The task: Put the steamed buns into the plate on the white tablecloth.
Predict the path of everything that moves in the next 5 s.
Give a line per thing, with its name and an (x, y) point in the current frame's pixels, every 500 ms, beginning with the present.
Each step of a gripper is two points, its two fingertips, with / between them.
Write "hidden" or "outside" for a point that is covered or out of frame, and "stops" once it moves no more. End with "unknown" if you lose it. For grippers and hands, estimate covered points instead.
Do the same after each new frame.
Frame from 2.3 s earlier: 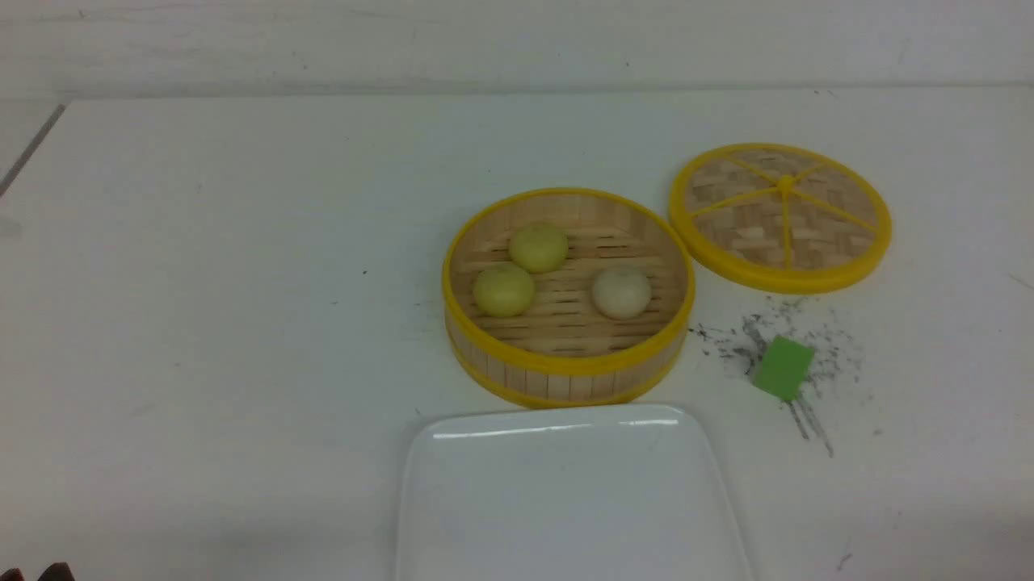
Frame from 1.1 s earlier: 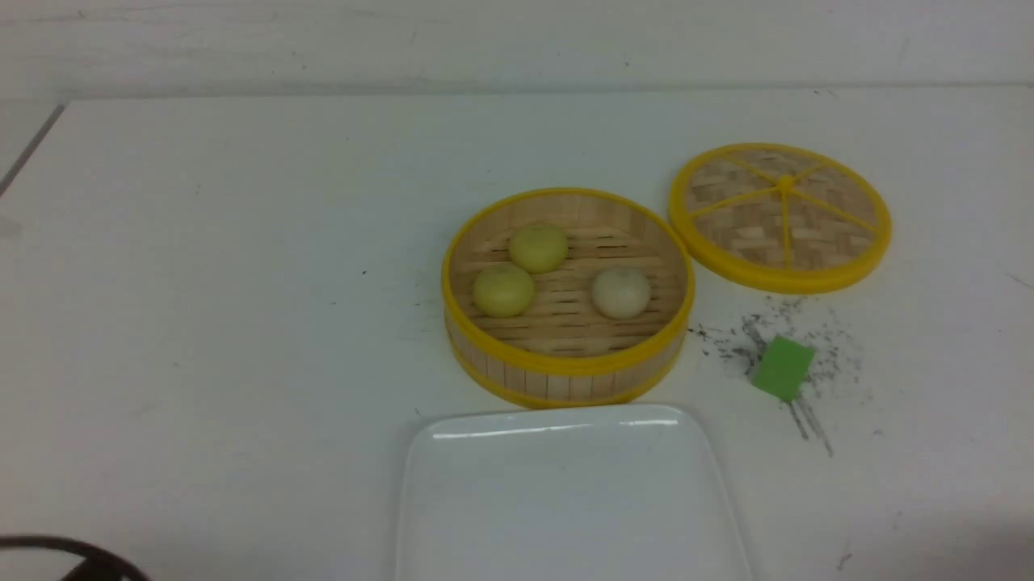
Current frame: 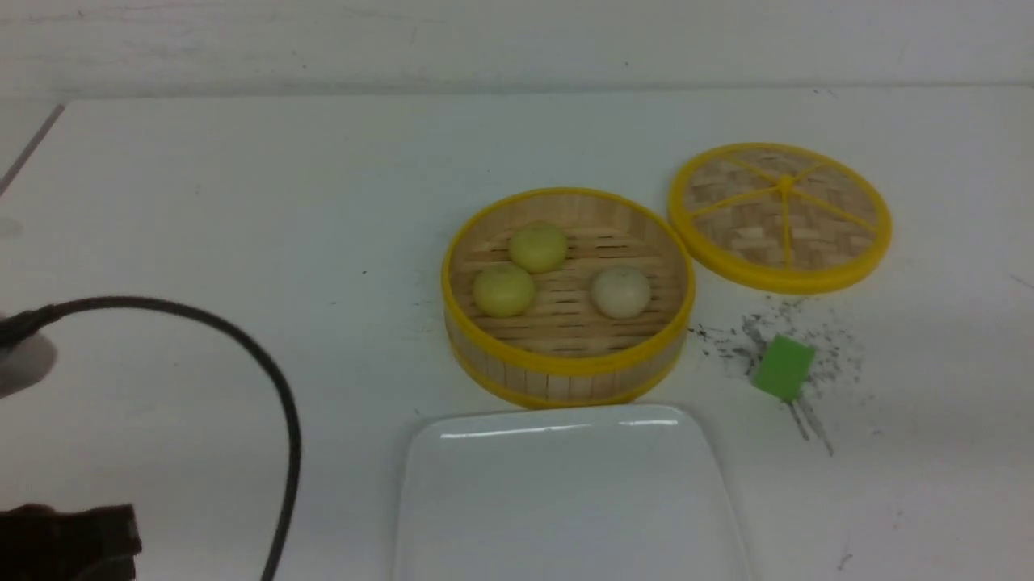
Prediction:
white steamed bun: (620, 292) (620, 292) (620, 292) (632, 290) (694, 378) (640, 549) (625, 573) stops
yellow steamed bun: (504, 290) (504, 290) (504, 290) (504, 290) (504, 290) (504, 290) (504, 290) (504, 290) (504, 290) (504, 290) (491, 265)
robot's left gripper: (108, 563)/(109, 563) (169, 530)/(170, 530) (158, 530)/(182, 521) (137, 533)/(176, 520) (132, 541)/(172, 530) (134, 511)/(173, 499) (135, 508)/(174, 496) (158, 508)/(163, 507) (315, 385)/(331, 384) (491, 257)/(552, 264) (482, 272)/(534, 286)
robot's right gripper: outside (774, 354)/(777, 354) (615, 270)/(649, 258) (620, 287)/(633, 281) (721, 300)/(725, 298) (634, 566)/(651, 547) (688, 456)/(737, 410) outside outside outside outside

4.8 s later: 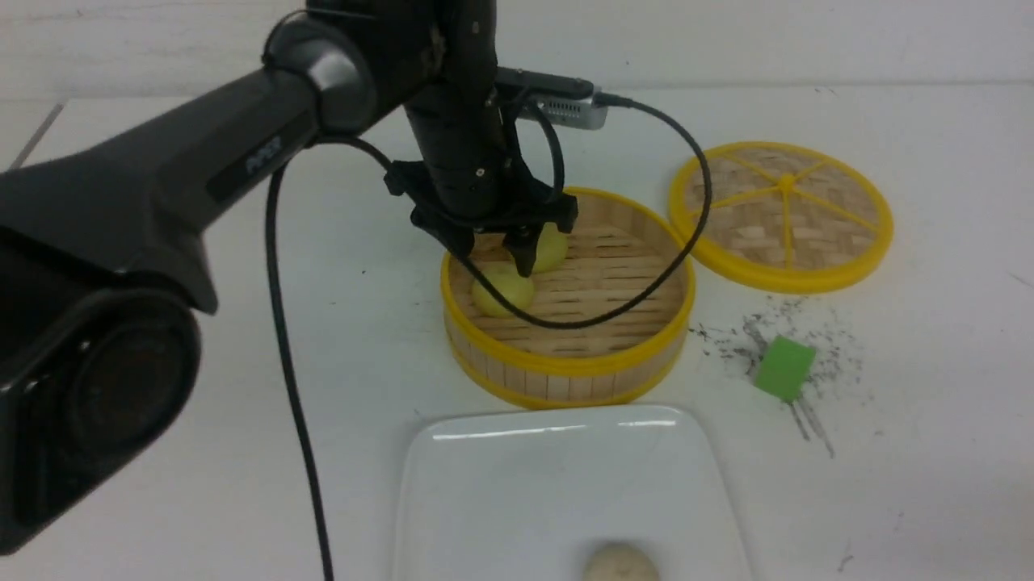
yellow steamed bun: (504, 290) (471, 228) (437, 165) (430, 335) (518, 531) (561, 530) (553, 526) stops
yellow steamed bun: (538, 247) (538, 247) (538, 247) (538, 247) (538, 247) hidden (538, 247) (538, 248) (534, 234) (502, 199) (464, 404)
robot's left gripper: (475, 252)/(531, 266) (495, 285)/(524, 291) (482, 4)/(485, 4) (411, 399)/(415, 400) (495, 514)/(531, 518) (530, 357)/(598, 357) (513, 170)/(575, 158) (507, 224)/(558, 216) (549, 248)/(553, 247) (485, 81)/(488, 81) (407, 288)/(411, 288)

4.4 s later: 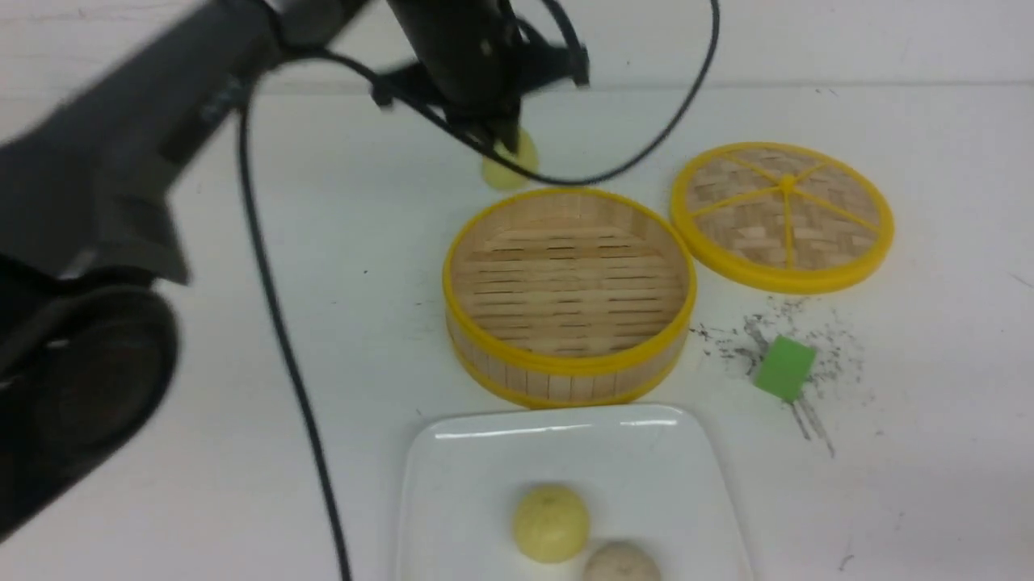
yellow steamed bun: (509, 158) (472, 363) (435, 568) (465, 576) (483, 579) stops
robot's left gripper: (503, 126)/(505, 125) (441, 195)/(445, 196) (432, 552)/(439, 552) (482, 578)/(549, 578) (475, 446)/(516, 453) (500, 432)/(500, 432) (498, 424)/(498, 424) (485, 414)/(485, 414) (480, 394)/(482, 394) (289, 373)/(292, 374) (290, 531)/(292, 531)

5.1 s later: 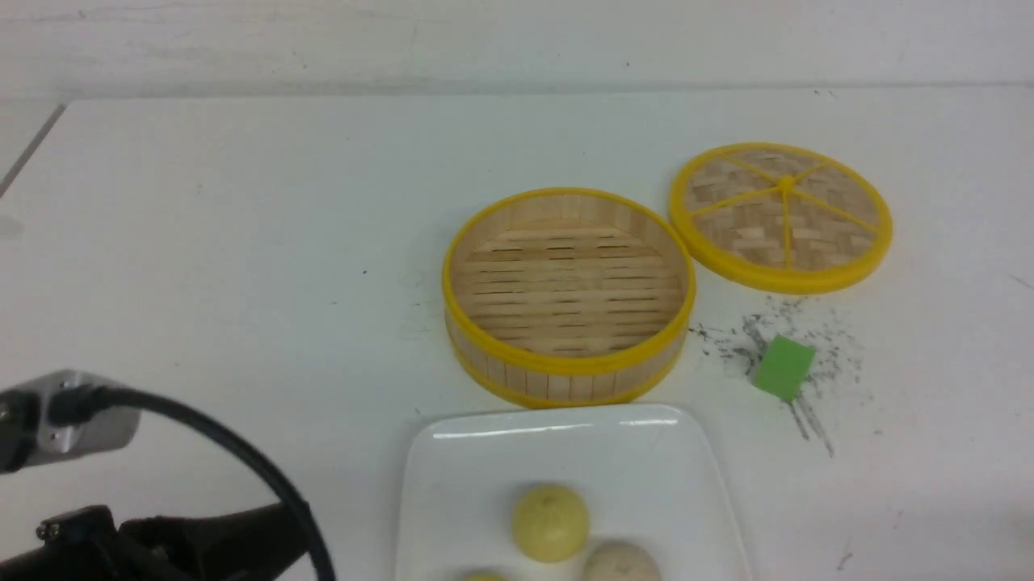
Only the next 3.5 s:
robot's left gripper: (296, 524)/(299, 523) (288, 537)/(293, 537) (203, 479)/(210, 480) outside/(7, 557) outside outside stops

